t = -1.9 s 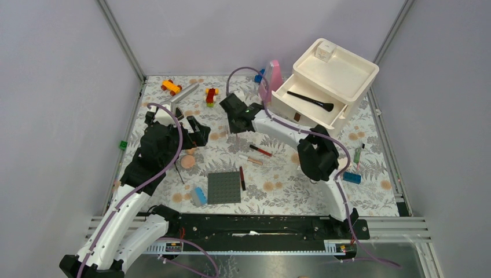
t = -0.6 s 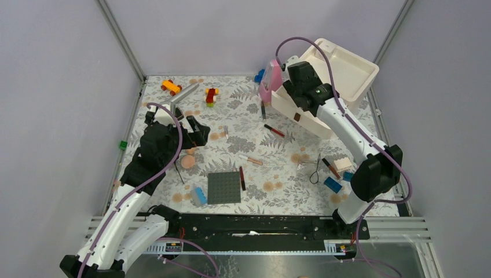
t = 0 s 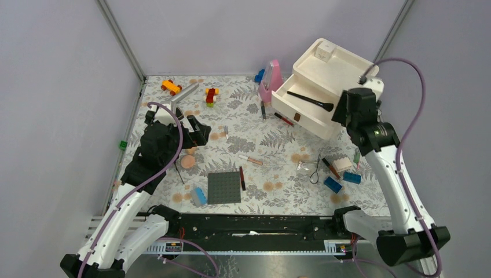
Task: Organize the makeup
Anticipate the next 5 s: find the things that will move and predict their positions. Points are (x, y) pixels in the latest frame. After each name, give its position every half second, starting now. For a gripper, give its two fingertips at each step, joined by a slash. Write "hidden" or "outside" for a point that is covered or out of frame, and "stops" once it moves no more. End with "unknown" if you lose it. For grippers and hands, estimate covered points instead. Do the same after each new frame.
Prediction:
black wire loop tool: (315, 170) (315, 170) (315, 170) (315, 170) (316, 170) (316, 170) (317, 170) (325, 166) (350, 138) (324, 88) (307, 97)
robot's right gripper: (340, 112)/(357, 117) (333, 156)/(344, 162) (318, 167)/(327, 173) (316, 165)/(325, 170) (316, 164)/(322, 169) (317, 163)/(319, 165) (319, 167)/(319, 167) (330, 160)/(330, 160) (360, 129)/(360, 129) (325, 85)/(325, 85) (305, 89)/(305, 89)

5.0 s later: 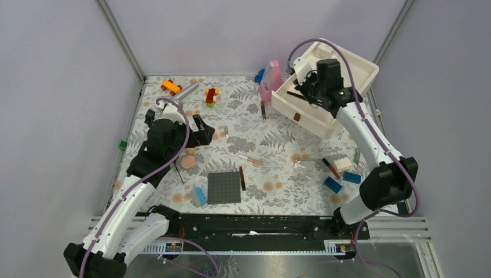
black wire loop tool: (305, 98) (300, 107) stops
robot's left gripper: (193, 130)/(214, 129) (192, 130)/(213, 129) (195, 129)/(216, 127) (196, 123)/(217, 120) (203, 123)/(223, 121) (209, 125)/(229, 123) (213, 128)/(233, 126) stops
robot's right gripper: (303, 91)/(305, 90) (312, 82)/(320, 78) (316, 95)/(325, 97) (340, 97)/(350, 102) (375, 132)/(385, 140) (368, 143)/(378, 151) (368, 149)/(377, 156) (364, 150)/(373, 157) (360, 152)/(369, 159) (361, 153)/(365, 156) (364, 154)/(364, 154)

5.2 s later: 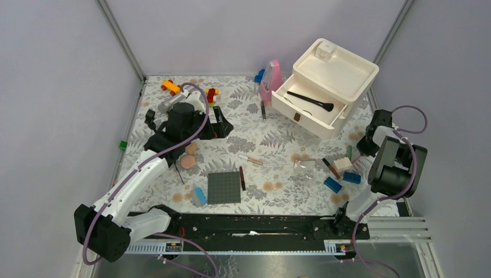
pink spoolie with black tip: (358, 157) (362, 154) (369, 145) hidden hidden hidden hidden hidden hidden hidden hidden
robot's left gripper: (213, 128)/(233, 127) (216, 129)/(235, 128) (217, 128)/(237, 127) (216, 127)/(236, 126) (208, 125)/(229, 125) (204, 126)/(226, 126) (199, 131)/(221, 128) (206, 130)/(228, 129) (226, 131)/(248, 134) (221, 127)/(244, 128) (229, 134)/(250, 135)
robot's right gripper: (363, 154)/(363, 154) (368, 150)/(368, 150) (376, 138)/(376, 138) (352, 87)/(352, 87) (307, 91)/(307, 91) (316, 75)/(320, 73) (320, 87)/(330, 86) (332, 106)/(345, 109) (339, 106)/(354, 110) (340, 108)/(354, 113) (344, 110)/(360, 115)

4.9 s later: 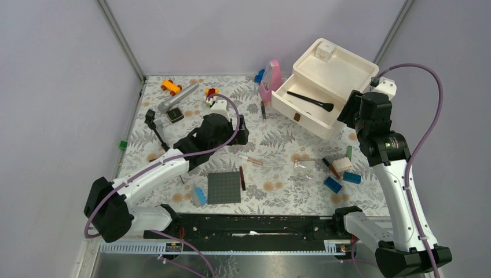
red lip gloss with black cap: hidden hidden hidden hidden hidden hidden hidden hidden (274, 136) (269, 147) (263, 158)
cream drawer with brown tab: (308, 106) (308, 106) (308, 106) (308, 106) (308, 106) (308, 106) (308, 106) (313, 108) (320, 106) (326, 98) (331, 90)
robot's left gripper: (226, 131)/(248, 132) (256, 157)/(275, 159) (271, 162)/(289, 164) (278, 166)/(296, 168) (276, 160)/(295, 164) (274, 140)/(292, 144) (278, 132)/(295, 137) (282, 126)/(300, 131) (289, 122)/(307, 127) (296, 112)/(314, 118) (302, 95)/(321, 101)
robot's right gripper: (344, 109)/(360, 114) (340, 125)/(354, 131) (337, 138)/(351, 144) (332, 148)/(343, 153) (341, 123)/(356, 130) (363, 87)/(377, 96) (366, 79)/(377, 87) (368, 81)/(370, 82) stops

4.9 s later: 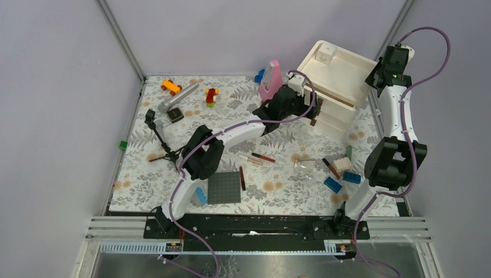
red lip gloss with black cap: (263, 157) (262, 160) (262, 161) (263, 157) (266, 153) (269, 146) (274, 139) (280, 131) (285, 124) hidden hidden
beige concealer tube: (251, 160) (250, 161) (250, 162) (251, 159) (254, 153) (258, 147) hidden hidden hidden hidden hidden
robot's left gripper: (301, 100)/(320, 106) (303, 83)/(323, 90) (292, 108)/(310, 115) (304, 105)/(320, 112) (307, 110)/(320, 115) (313, 111)/(320, 113) (316, 112)/(320, 113) (317, 113)/(317, 113) (316, 113)/(319, 114) stops

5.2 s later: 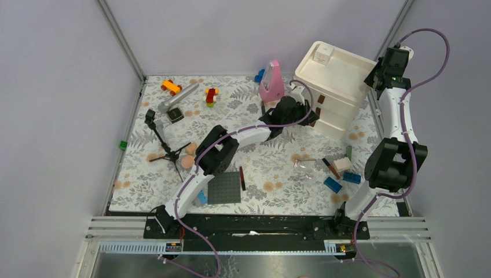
cream drawer with brown tab: (326, 107) (324, 110) (317, 117) (311, 123) stops
robot's left gripper: (318, 117)/(319, 117) (312, 120)/(312, 120) (304, 133)/(304, 133) (295, 142)/(295, 142) (285, 145)/(297, 151) (280, 140)/(296, 148) (269, 136)/(288, 144) (266, 137)/(286, 143) (271, 140)/(291, 145) (270, 138)/(291, 143) (268, 136)/(289, 142)
robot's right gripper: (368, 79)/(371, 81) (368, 79)/(371, 81) (368, 79)/(371, 81) (364, 78)/(367, 80) (362, 77)/(367, 81) (374, 78)/(386, 88) (369, 136)/(383, 148) (356, 143)/(370, 154) (348, 144)/(359, 152) (346, 148)/(357, 154) (352, 151)/(355, 152)

